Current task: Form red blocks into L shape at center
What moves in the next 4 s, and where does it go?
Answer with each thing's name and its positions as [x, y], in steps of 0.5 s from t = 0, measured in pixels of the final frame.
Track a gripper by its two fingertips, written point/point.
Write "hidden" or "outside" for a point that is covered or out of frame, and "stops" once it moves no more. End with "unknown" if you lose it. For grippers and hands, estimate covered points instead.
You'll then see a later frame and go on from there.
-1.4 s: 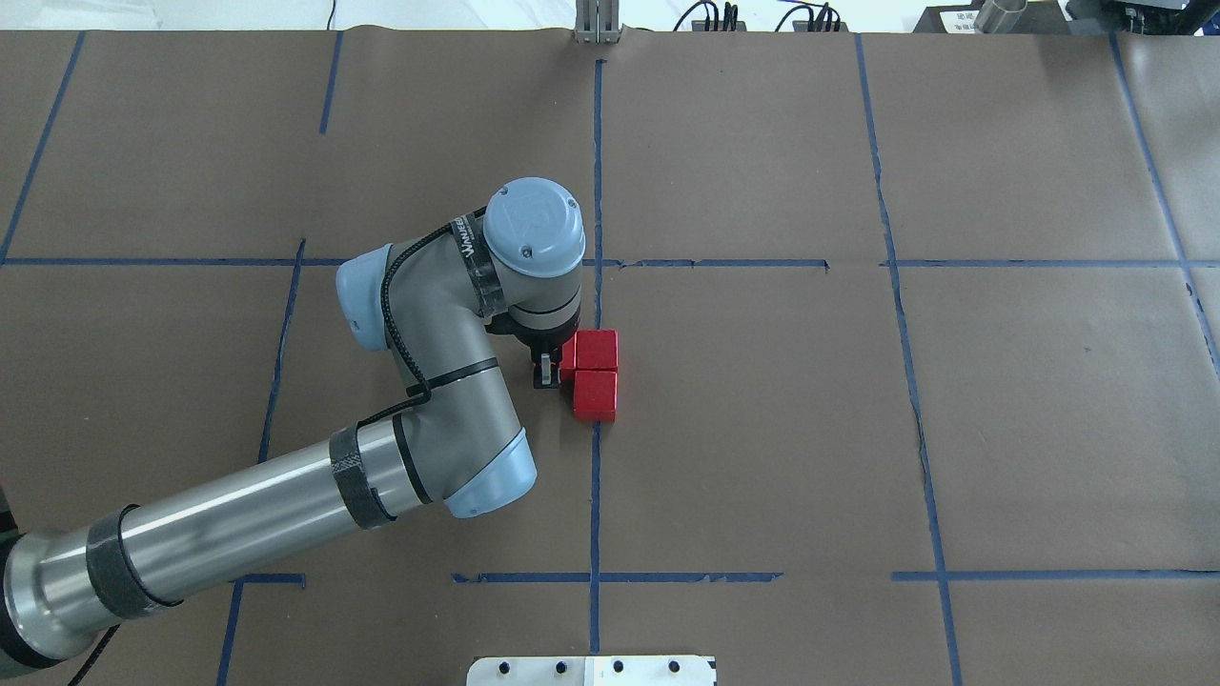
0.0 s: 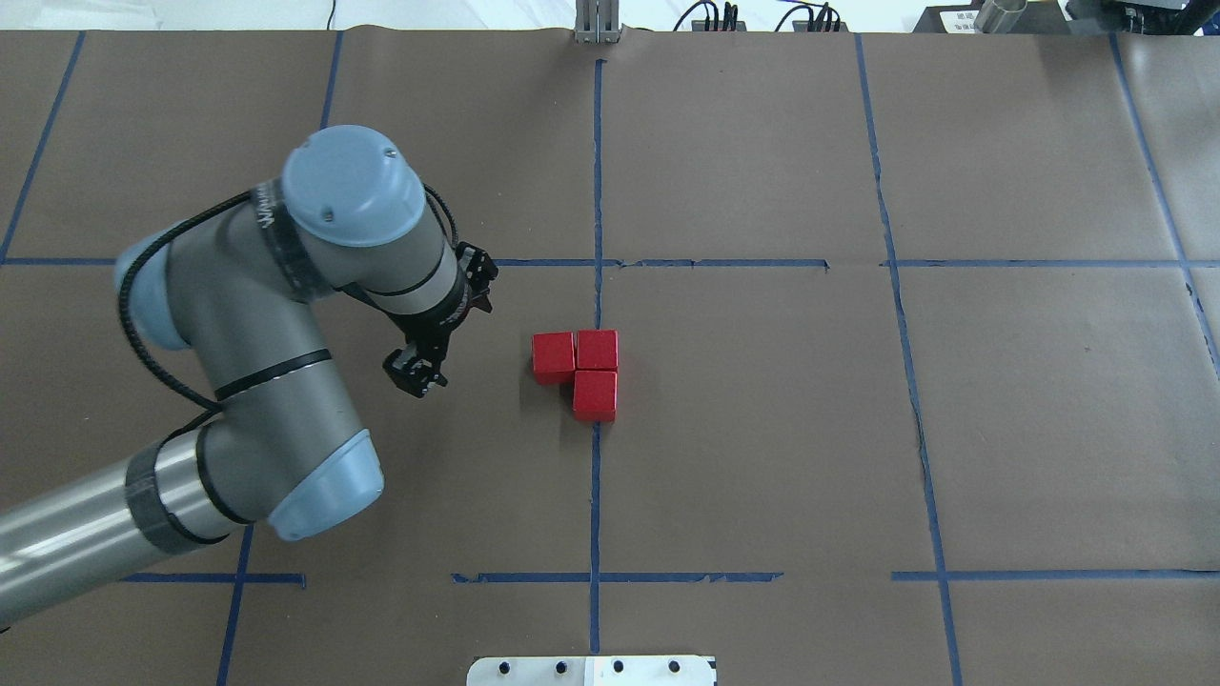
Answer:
robot's left gripper: [444, 379]/[484, 312] [295, 361]/[367, 317] [67, 314]/[157, 301] outside outside outside stops

